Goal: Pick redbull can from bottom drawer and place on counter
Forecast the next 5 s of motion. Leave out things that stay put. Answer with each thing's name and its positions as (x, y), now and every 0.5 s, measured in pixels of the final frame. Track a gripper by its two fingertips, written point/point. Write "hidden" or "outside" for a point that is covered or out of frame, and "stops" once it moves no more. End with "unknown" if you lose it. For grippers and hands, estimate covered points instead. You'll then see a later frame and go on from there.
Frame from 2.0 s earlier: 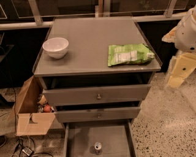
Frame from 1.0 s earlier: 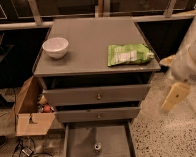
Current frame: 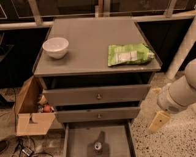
robot gripper: (152, 90)/(150, 132) (145, 101)/(143, 141) (137, 110)/(137, 148) (136, 111)/(136, 148) (135, 116)/(134, 151) (131, 121)/(130, 154) (130, 124)/(128, 155) (127, 133)/(124, 156) (126, 136)/(123, 156) (123, 136)/(120, 156) (120, 137)/(118, 156)

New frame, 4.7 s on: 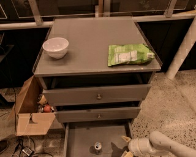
robot gripper: (122, 137)/(119, 156) (119, 138)/(117, 156) (117, 139)/(115, 156) (112, 136)/(109, 156) (110, 135)/(107, 156) (107, 135)/(104, 156) (105, 135)/(102, 156) (103, 135)/(100, 156) (102, 136)/(99, 156) (100, 138)/(98, 156) (98, 141)/(96, 156)

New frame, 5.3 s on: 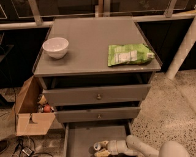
silver and blue Red Bull can: (98, 149) (98, 148) (97, 148) (96, 147) (93, 147) (90, 146) (89, 146) (83, 143) (80, 142) (80, 141) (82, 139)
robot gripper: (96, 144)/(95, 155) (96, 145)/(95, 152) (96, 146)/(95, 152) (94, 145)/(93, 151) (92, 143)/(90, 151) (89, 142)/(87, 151) (88, 142)/(86, 151) (82, 138)/(80, 147) (79, 137)/(77, 146) (79, 137)/(78, 146) (81, 135)/(80, 144)

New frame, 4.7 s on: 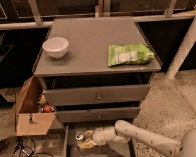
silver and blue Red Bull can: (80, 141) (83, 138) (86, 134) (87, 130) (87, 131) (87, 123) (88, 119) (89, 115) (90, 108) (90, 104) (91, 101)
robot gripper: (79, 137)/(78, 146) (82, 134)/(81, 144) (85, 130)/(83, 139) (86, 126)/(85, 136) (86, 126)/(84, 136) (86, 119)/(85, 128) (87, 114)/(85, 124) (87, 110)/(86, 120) (89, 103)/(87, 113) (89, 99)/(87, 109) (89, 96)/(88, 106)

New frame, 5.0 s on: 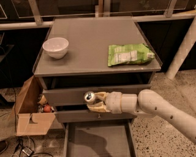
silver and blue Red Bull can: (91, 101) (90, 96) (90, 91) (91, 85) (91, 83) (94, 76) (95, 70) (94, 63) (90, 54) (86, 46) (83, 44)
robot gripper: (89, 96)/(88, 106) (89, 91)/(87, 102) (89, 86)/(87, 97) (89, 80)/(87, 92) (89, 78)/(87, 90) (92, 71)/(90, 84) (93, 65)/(91, 79) (92, 57)/(90, 72) (88, 49)/(87, 63) (85, 40)/(83, 55) (82, 38)/(81, 52)

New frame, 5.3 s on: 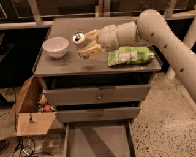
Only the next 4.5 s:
silver and blue Red Bull can: (81, 45) (80, 52) (78, 55) (77, 54) (79, 51) (80, 48) (81, 44) (82, 44) (84, 47) (83, 49)
robot gripper: (80, 40)/(79, 53) (78, 46)/(77, 58) (76, 48)/(75, 60) (75, 48)/(75, 59) (77, 45)/(76, 56) (78, 42)/(78, 53) (79, 38)/(78, 49) (81, 37)/(79, 48) (83, 41)/(81, 51) (82, 43)/(81, 53)

